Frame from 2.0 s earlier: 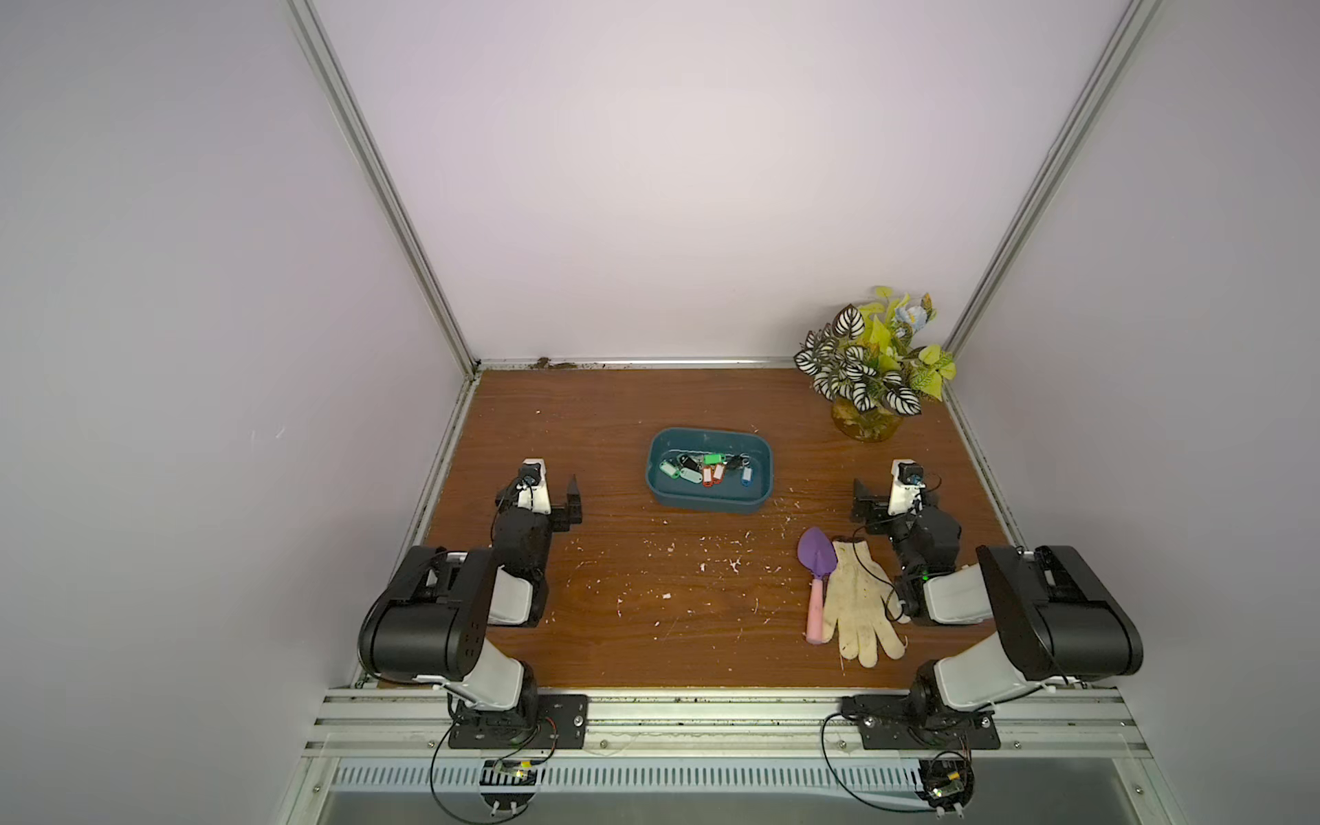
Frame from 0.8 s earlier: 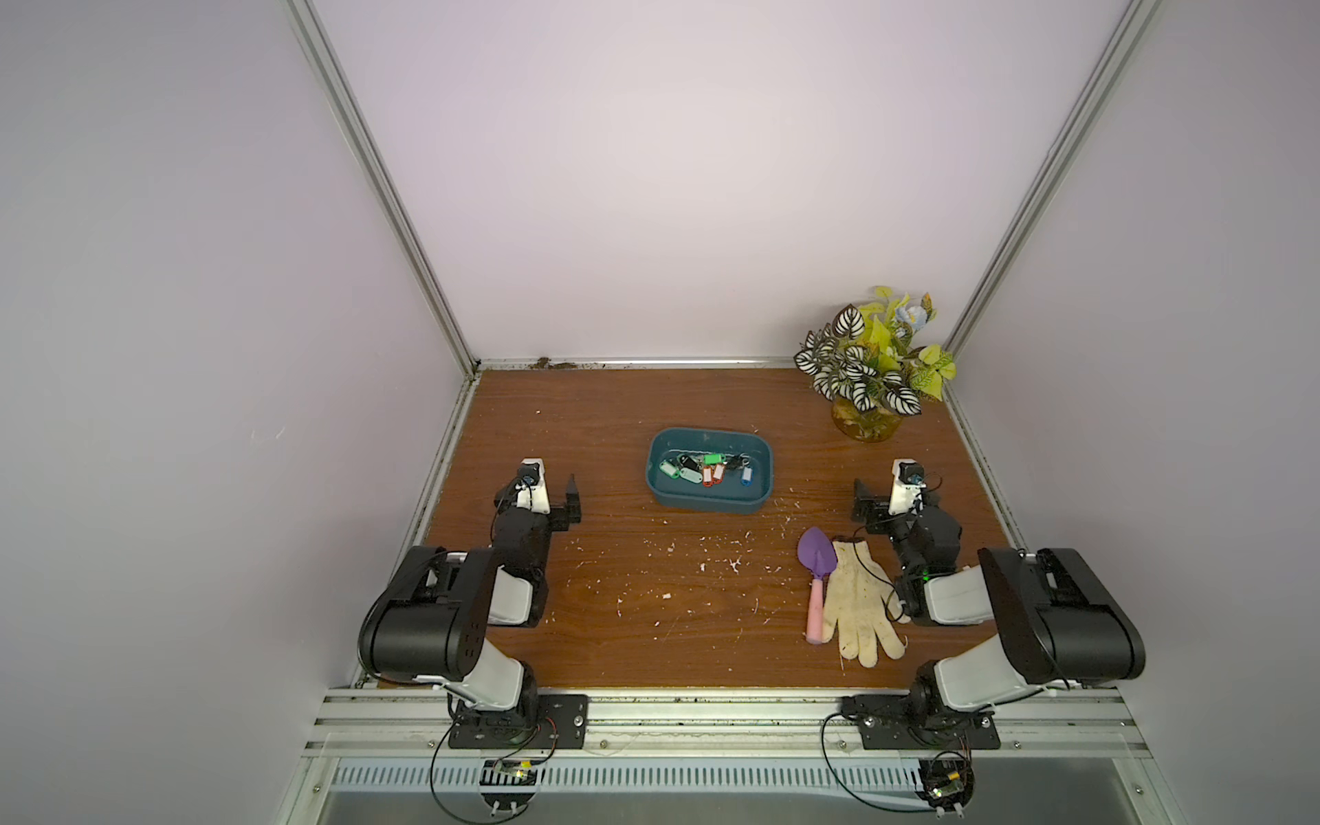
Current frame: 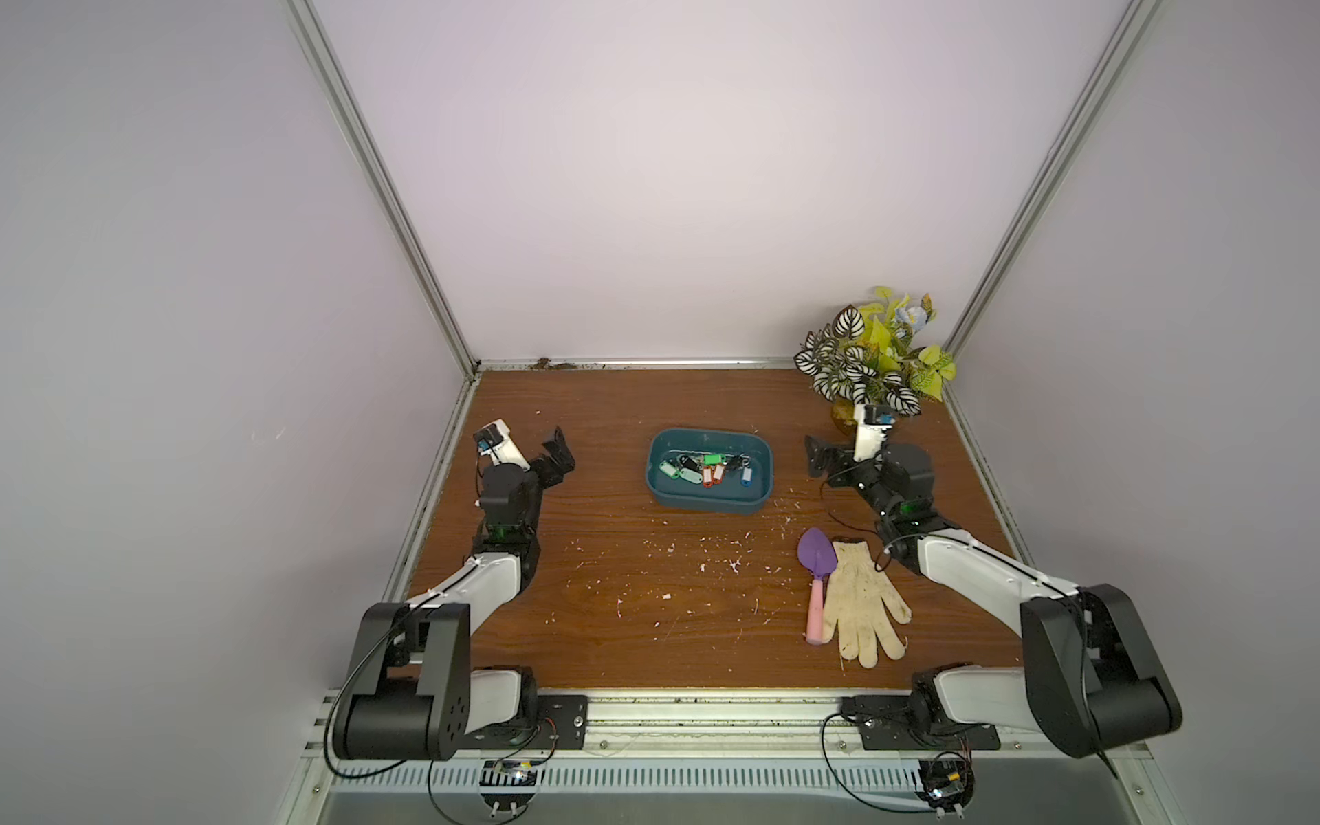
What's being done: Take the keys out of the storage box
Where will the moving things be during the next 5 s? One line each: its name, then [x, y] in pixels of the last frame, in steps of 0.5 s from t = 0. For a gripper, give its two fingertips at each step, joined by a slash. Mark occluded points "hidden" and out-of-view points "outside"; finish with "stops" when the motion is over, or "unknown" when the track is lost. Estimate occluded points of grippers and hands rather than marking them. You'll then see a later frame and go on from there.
key with red tag: [707, 474] [707, 474] [707, 474] [707, 474] [705, 469] [710, 476] [727, 510] [734, 542] stops
robot's left gripper: [518, 447]/[559, 429] [534, 446]/[576, 433] [538, 450]/[580, 440] [539, 452]/[581, 442] [542, 450]/[584, 440] [575, 442]/[614, 436] [609, 435]/[649, 434] [636, 428]/[679, 428] [653, 423]/[698, 426] [680, 415]/[724, 417] [688, 445]/[716, 446]
robot's right gripper: [806, 437]/[848, 435] [710, 454]/[740, 444] [703, 463]/[718, 457] [706, 462]/[712, 460] [707, 462]/[708, 461] [712, 443]/[712, 442] [734, 501]/[734, 501] [742, 536]/[742, 536] [737, 531]/[752, 522] [774, 470]/[802, 460] [783, 475]/[809, 470]

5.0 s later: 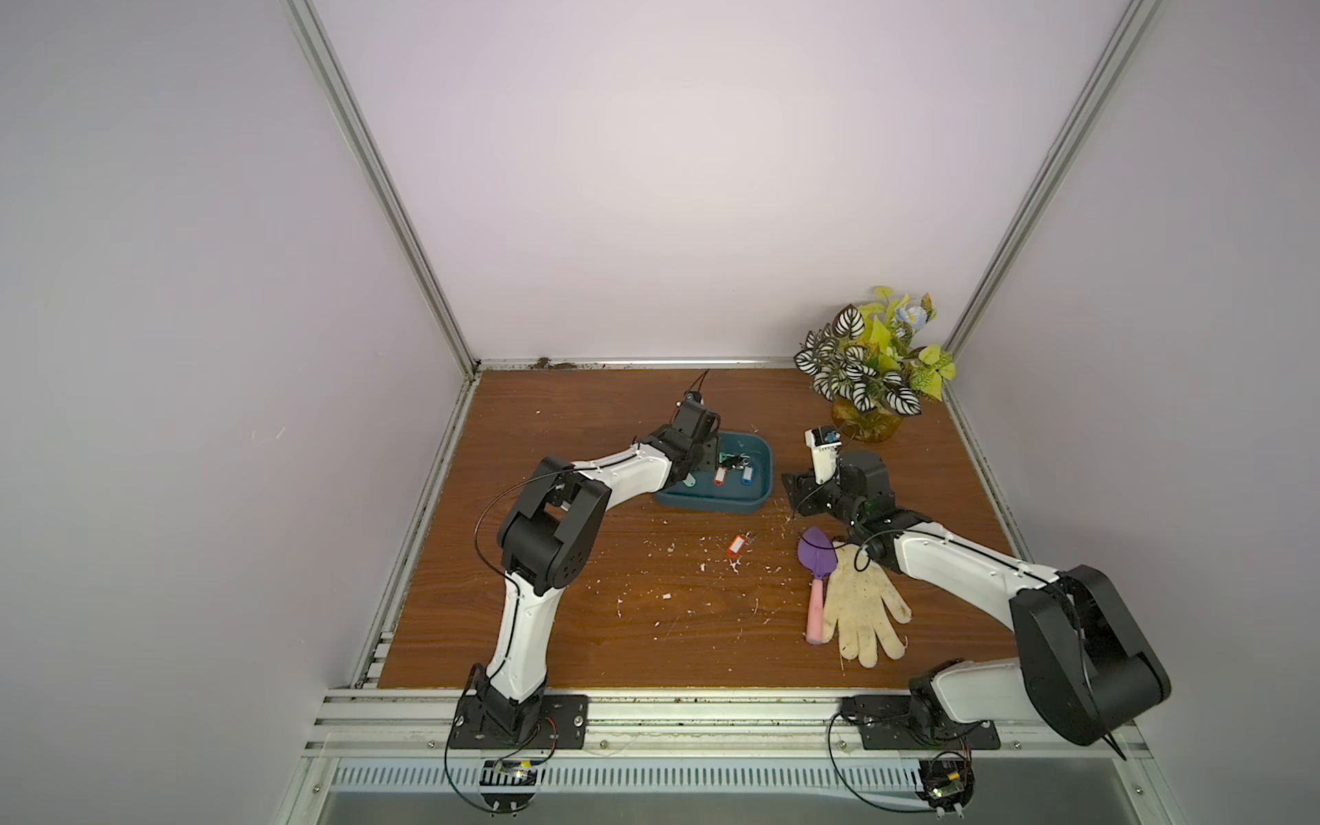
robot's left gripper: [689, 447]/[716, 447] [690, 450]/[715, 450] [694, 459]/[712, 459] [700, 456]/[707, 457] [704, 455]/[704, 455] [705, 441]/[705, 441] [703, 446]/[703, 446] [698, 451]/[698, 452] [711, 543]/[711, 543] [699, 517]/[705, 518] [679, 465]/[724, 480]
robot's right gripper: [783, 475]/[809, 470] [777, 472]/[802, 468] [775, 475]/[799, 470] [775, 478]/[798, 474] [775, 477]/[797, 474] [772, 477]/[794, 474] [771, 477]/[793, 474] [770, 477]/[792, 474] [768, 474]/[789, 471] [768, 474]/[789, 470] [745, 455]/[764, 448]

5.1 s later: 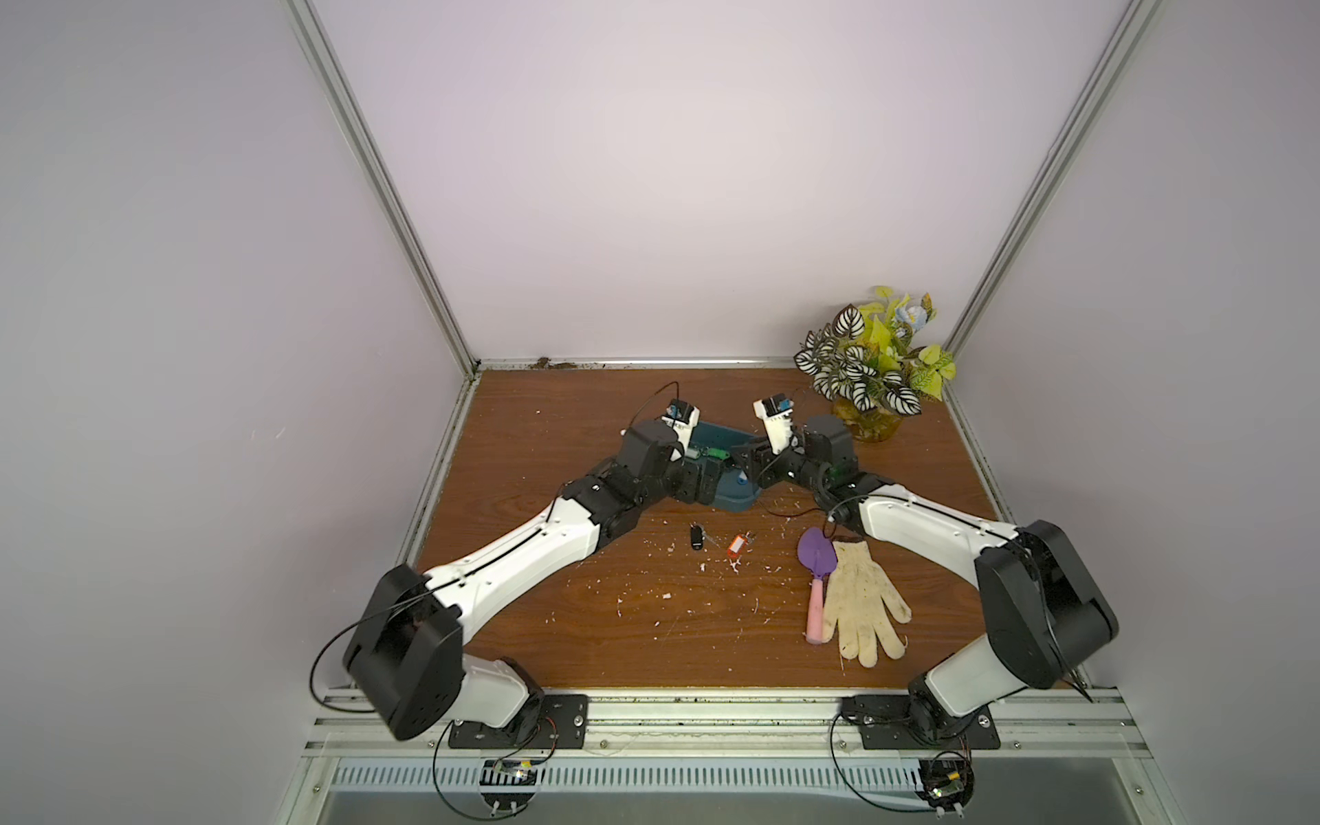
robot's left gripper: [675, 451]/[722, 465] [616, 451]/[653, 440] [646, 445]/[676, 436] [658, 455]/[687, 448] [643, 451]/[676, 442] [637, 456]/[671, 445] [653, 475]/[686, 465] [623, 462]/[658, 449] [618, 457]/[654, 444] stops
robot's right gripper: [733, 450]/[752, 441] [730, 469]/[753, 462] [749, 472]/[767, 472] [742, 453]/[758, 454] [752, 440]/[771, 438] [718, 437]/[737, 432] [717, 444]/[735, 439] [688, 445]/[705, 439] [685, 448]/[698, 443] [691, 445]/[692, 445] [702, 429]/[703, 428]

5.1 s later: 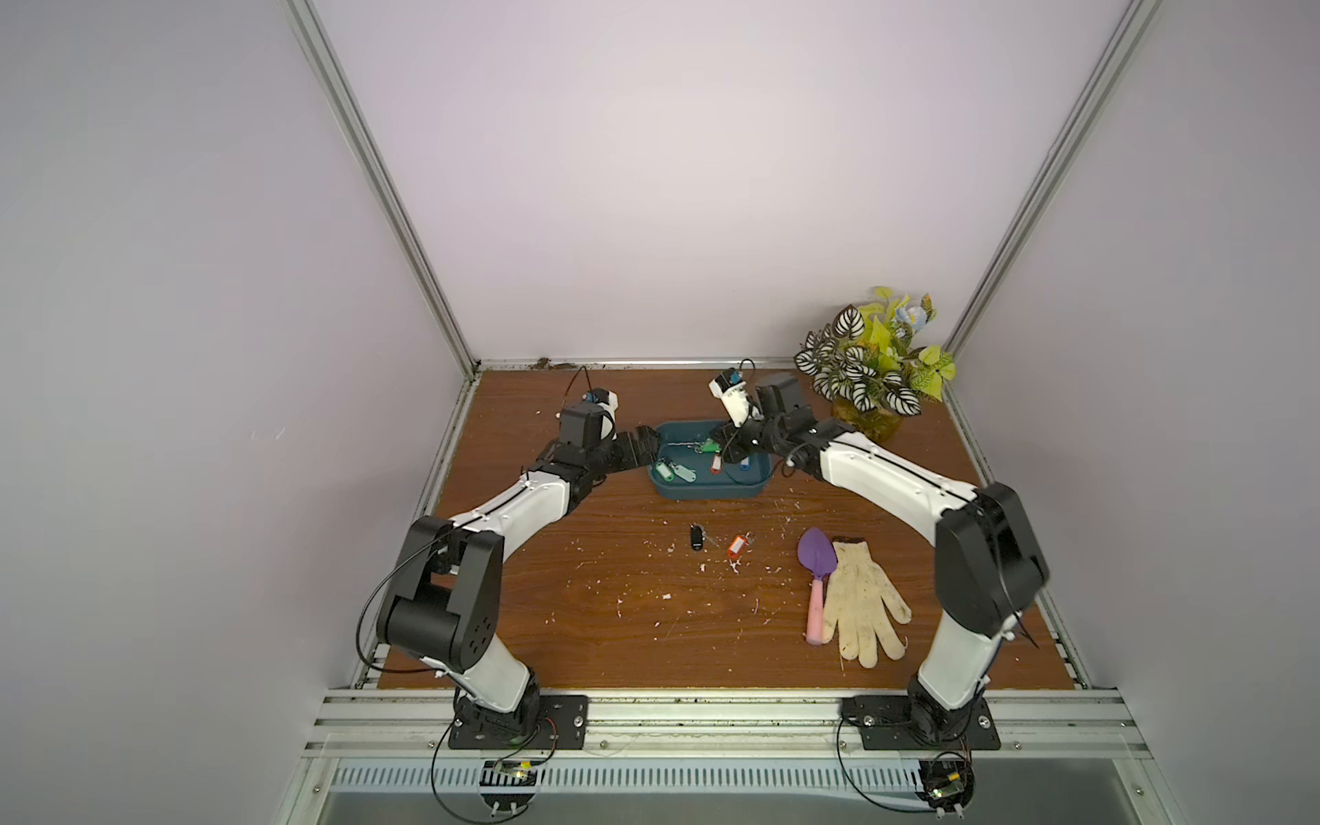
key with mint green tag: [712, 443] [712, 520] [667, 548] [653, 547] stops
robot's left gripper: [625, 447]/[663, 437] [629, 437]/[669, 430] [608, 451]/[649, 441] [605, 453]/[646, 442] [599, 457]/[641, 448] [601, 449]/[643, 443] stops
robot's right gripper: [712, 431]/[713, 431] [726, 526]/[727, 526] [658, 530]/[658, 529] [656, 534]/[662, 527] [691, 437]/[707, 428] [705, 433]/[721, 426] [722, 454]/[741, 447] [708, 445]/[725, 440] [721, 444]/[745, 439] [710, 442]/[735, 439] [693, 442]/[713, 439]

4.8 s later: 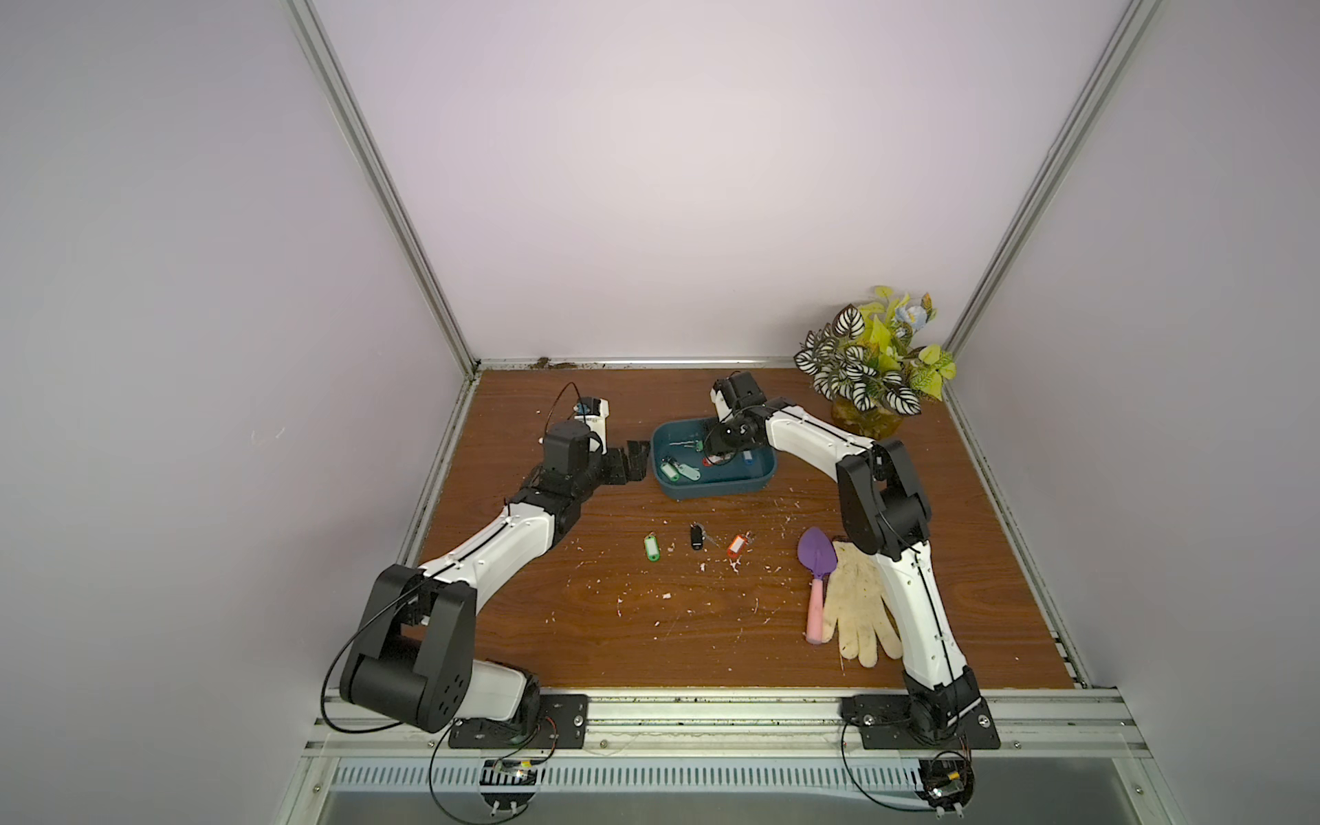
robot's right gripper: [703, 442]/[726, 439] [688, 444]/[708, 439] [681, 441]/[698, 435] [677, 452]/[691, 445] [687, 451]/[693, 448] [689, 443]/[689, 443] [679, 453]/[695, 443] [685, 446]/[689, 444] [689, 442]/[690, 442] [698, 429]/[699, 428] [709, 441]/[723, 434]

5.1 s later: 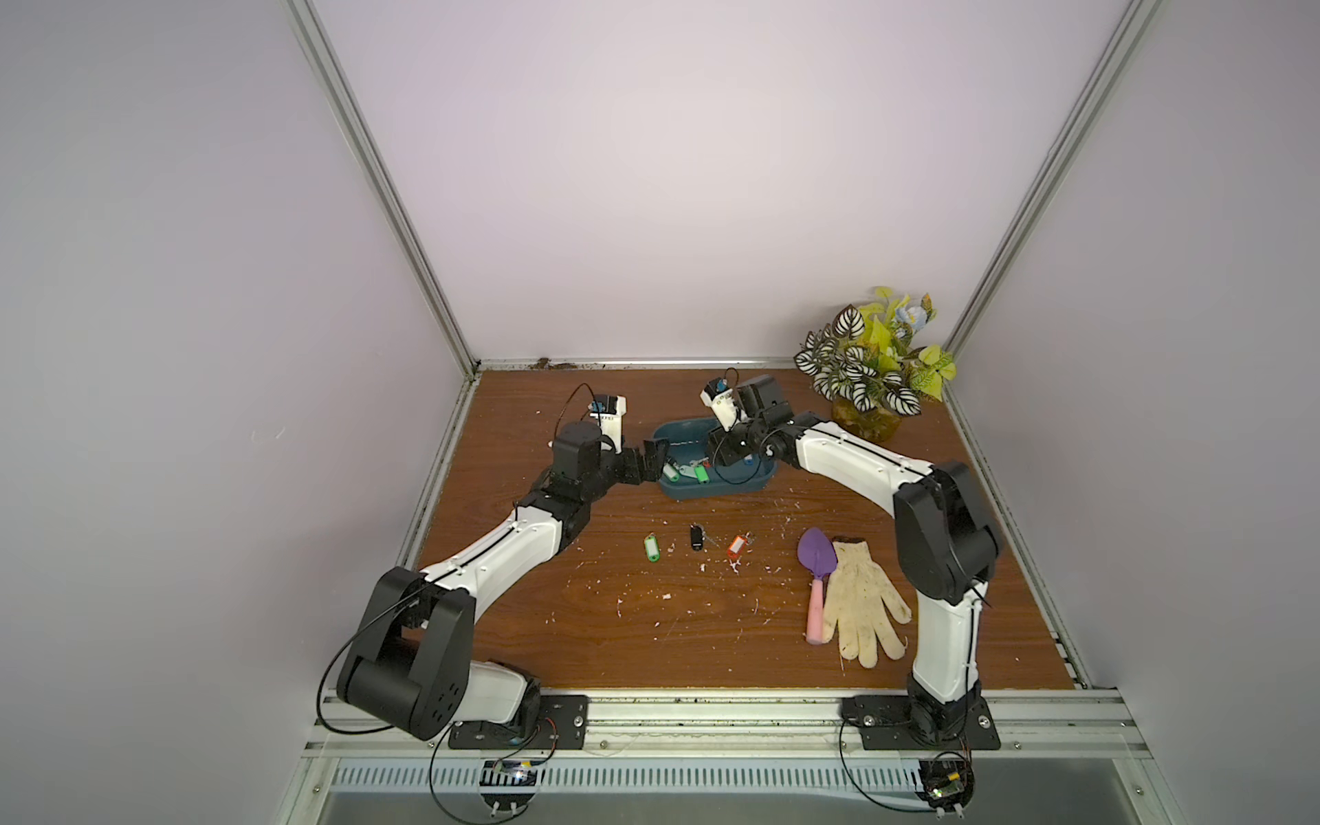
robot's right gripper: [704, 443]/[720, 434] [699, 445]/[718, 436] [707, 443]/[716, 438] [708, 441]/[715, 438] [710, 421]/[717, 418] [712, 461]/[724, 454] [706, 457]/[724, 443] [696, 513]/[707, 489] [694, 490]/[695, 488] [687, 476]/[687, 474] [685, 471]/[686, 469]

